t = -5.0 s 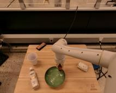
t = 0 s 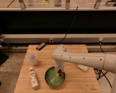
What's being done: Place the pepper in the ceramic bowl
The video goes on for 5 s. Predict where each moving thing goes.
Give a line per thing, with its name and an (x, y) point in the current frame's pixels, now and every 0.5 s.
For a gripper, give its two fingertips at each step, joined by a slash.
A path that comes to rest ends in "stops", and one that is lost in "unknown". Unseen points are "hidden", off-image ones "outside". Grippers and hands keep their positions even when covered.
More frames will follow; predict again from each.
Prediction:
small dark red pepper: (60, 73) (60, 73) (60, 73) (61, 73) (61, 73) (61, 74) (61, 74) (61, 74) (61, 74) (61, 75) (59, 76)
robot's right gripper: (60, 73)/(59, 73) (61, 73)/(59, 73) (61, 73)/(59, 73) (61, 73)/(60, 74) (61, 74)/(60, 74) (61, 74)/(60, 74) (61, 74)/(60, 74) (61, 74)/(60, 74) (61, 74)/(60, 74) (61, 74)/(60, 74) (59, 76)/(58, 76)

